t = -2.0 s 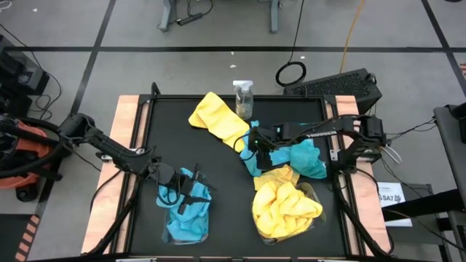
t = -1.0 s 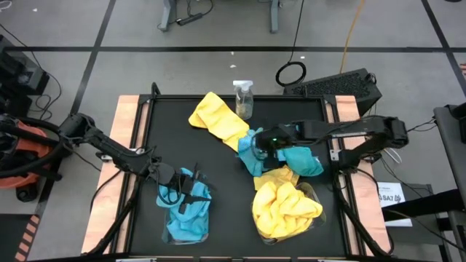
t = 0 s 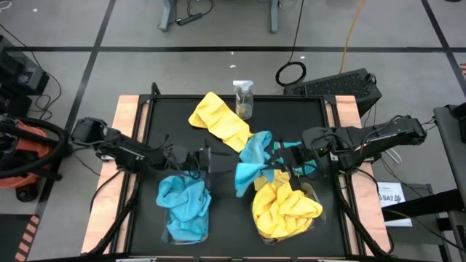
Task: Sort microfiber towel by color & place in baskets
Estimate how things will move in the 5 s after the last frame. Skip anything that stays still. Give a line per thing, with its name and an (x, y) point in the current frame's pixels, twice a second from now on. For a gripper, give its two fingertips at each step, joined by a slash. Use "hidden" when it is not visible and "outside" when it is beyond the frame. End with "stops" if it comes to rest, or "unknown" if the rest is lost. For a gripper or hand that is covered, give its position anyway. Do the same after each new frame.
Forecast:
blue microfiber towel: (253, 162) (252, 172) (254, 179) (256, 184) (254, 182) (241, 179) (212, 188) (187, 202) (174, 221) (183, 214) (187, 212)
blue microfiber towel: (258, 159) (257, 157) (256, 157) (255, 156) (253, 157) (251, 157) (248, 158) stops
robot's left gripper: (232, 156)/(232, 172) (250, 158)/(247, 177) (271, 170)/(263, 189) (271, 188)/(267, 194) (267, 187)/(266, 187) (241, 166)/(240, 167) (210, 169)/(210, 169) (192, 184)/(192, 184) (178, 205)/(177, 206) (190, 189)/(190, 189) (192, 196)/(191, 197)
robot's right gripper: (259, 168)/(259, 168) (259, 172)/(259, 172) (257, 174)/(257, 174) (257, 174)/(257, 174) (259, 178)/(257, 173) (263, 183)/(258, 169) (266, 181)/(263, 167) (267, 180)/(264, 168) (267, 180)/(264, 168) (267, 180)/(264, 168) (264, 186)/(261, 173)

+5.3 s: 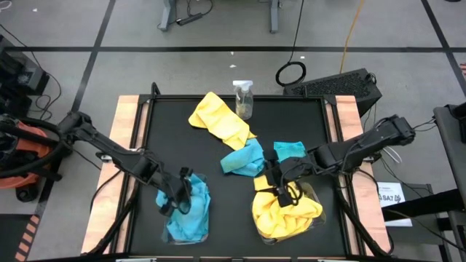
robot's left gripper: (192, 201)/(192, 201) (194, 203)/(193, 206) (193, 200)/(188, 209) (190, 188)/(186, 199) (197, 217)/(190, 227) (195, 212)/(190, 221) (197, 214)/(192, 223) (194, 211)/(188, 221) (194, 192)/(189, 202) (196, 187)/(191, 198) (196, 187)/(191, 197)
robot's right gripper: (258, 191)/(255, 178) (256, 194)/(252, 182) (256, 194)/(252, 182) (257, 197)/(253, 185) (257, 198)/(253, 186) (259, 202)/(254, 190) (260, 204)/(255, 191) (256, 193)/(253, 181) (254, 173)/(253, 162) (250, 164)/(250, 155) (247, 165)/(247, 156)

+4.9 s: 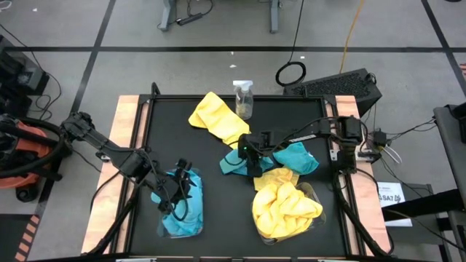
blue microfiber towel: (245, 160) (243, 163) (239, 172) (234, 180) (238, 189) (238, 189) (238, 189) (230, 190) (196, 195) (185, 202) (180, 207)
robot's left gripper: (196, 187)/(191, 197) (196, 187)/(192, 198) (199, 188)/(195, 199) (220, 174)/(217, 187) (239, 174)/(232, 195) (247, 179)/(239, 197) (242, 189)/(242, 190) (224, 186)/(224, 187) (184, 191)/(183, 192) (171, 201)/(170, 202) (173, 212)/(172, 213)
robot's right gripper: (247, 166)/(247, 157) (245, 163)/(245, 162) (242, 168)/(242, 168) (244, 177)/(244, 177) (244, 188)/(244, 188) (243, 197)/(243, 197) (242, 199)/(240, 197) (246, 198)/(240, 185) stops

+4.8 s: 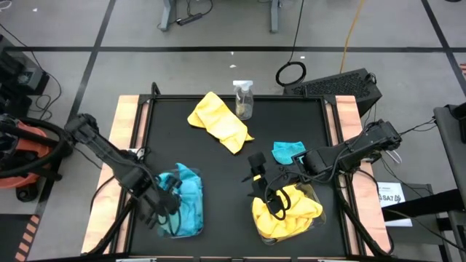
blue microfiber towel: (183, 212) (186, 211) (188, 210) (191, 210) stops
blue microfiber towel: (179, 206) (182, 209) (185, 211) (189, 211) stops
clear plastic basket: (181, 206) (183, 205) (186, 205) (189, 204) stops
robot's left gripper: (171, 211)/(171, 211) (178, 217)/(177, 217) (183, 219)/(182, 221) (185, 220)/(182, 225) (187, 215)/(180, 227) (185, 198)/(179, 211) (190, 179)/(185, 192) (191, 169)/(186, 181) (188, 161)/(185, 175) (185, 162)/(182, 175) (187, 165)/(184, 178)
robot's right gripper: (247, 194)/(243, 182) (248, 196)/(243, 184) (248, 197)/(243, 185) (249, 197)/(244, 184) (250, 196)/(245, 184) (248, 191)/(244, 179) (244, 176)/(241, 165) (236, 163)/(234, 151) (230, 151)/(231, 141) (224, 141)/(227, 133) (225, 141)/(229, 134)

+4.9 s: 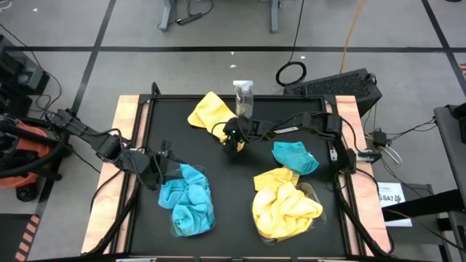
yellow microfiber towel: (218, 122) (216, 122) (220, 131) (235, 156) (261, 159) (286, 172) (304, 183) (296, 194) (288, 205) (283, 208) (281, 210)
robot's left gripper: (187, 165)/(184, 178) (187, 165)/(184, 179) (188, 163)/(185, 177) (196, 166)/(194, 179) (205, 163)/(203, 176) (210, 159)/(209, 172) (218, 162)/(216, 175) (220, 162)/(218, 175) (220, 168)/(217, 182) (241, 179)/(236, 192) (259, 192)/(253, 203)
robot's right gripper: (225, 141)/(229, 133) (227, 143)/(228, 140) (232, 149)/(232, 149) (243, 146)/(243, 146) (267, 154)/(267, 154) (295, 169)/(295, 169) (320, 179)/(320, 179) (308, 207)/(308, 207) (289, 215)/(289, 215) (278, 224)/(278, 224) (278, 224)/(278, 224)

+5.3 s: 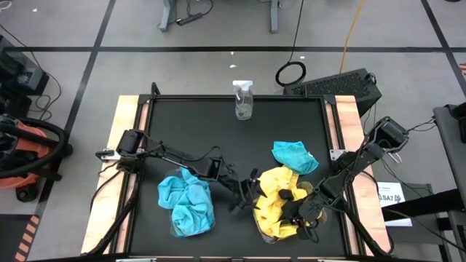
robot's left gripper: (266, 199)/(259, 210) (266, 200)/(259, 211) (264, 197)/(257, 208) (264, 192)/(256, 204) (281, 192)/(276, 205) (291, 188)/(286, 201) (293, 203)/(291, 209) (287, 206)/(287, 206) (282, 203)/(282, 204) (279, 193)/(274, 202) (256, 175)/(252, 184)
robot's right gripper: (279, 223)/(278, 223) (284, 230)/(280, 222) (290, 214)/(285, 201) (284, 212)/(279, 199) (282, 213)/(277, 200) (282, 213)/(276, 200) (282, 214)/(276, 200) (290, 212)/(284, 198) (293, 215)/(291, 210) (287, 215)/(287, 214) (288, 217)/(288, 216)

